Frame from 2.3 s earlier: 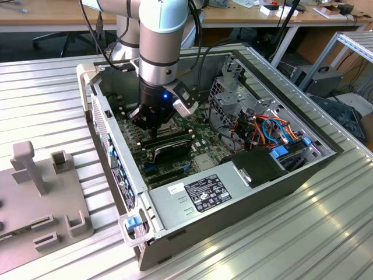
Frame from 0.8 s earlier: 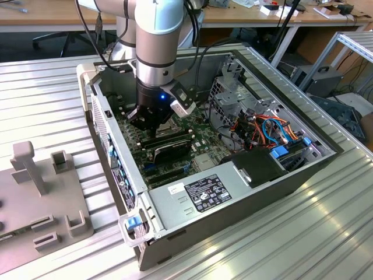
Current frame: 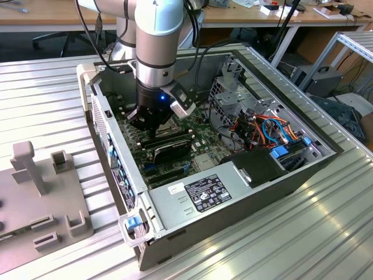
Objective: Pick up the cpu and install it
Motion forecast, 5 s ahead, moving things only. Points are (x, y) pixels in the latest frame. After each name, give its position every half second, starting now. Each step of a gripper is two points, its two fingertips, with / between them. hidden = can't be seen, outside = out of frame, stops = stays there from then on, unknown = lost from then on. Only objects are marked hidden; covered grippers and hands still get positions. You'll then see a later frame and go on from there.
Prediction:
gripper: (152, 136)/(152, 136) (152, 137)/(152, 137) (153, 137)/(152, 137) (153, 135)/(153, 135) (153, 132)/(153, 132) (158, 131)/(158, 131) (163, 129)/(163, 129) (166, 129)/(166, 129) stops

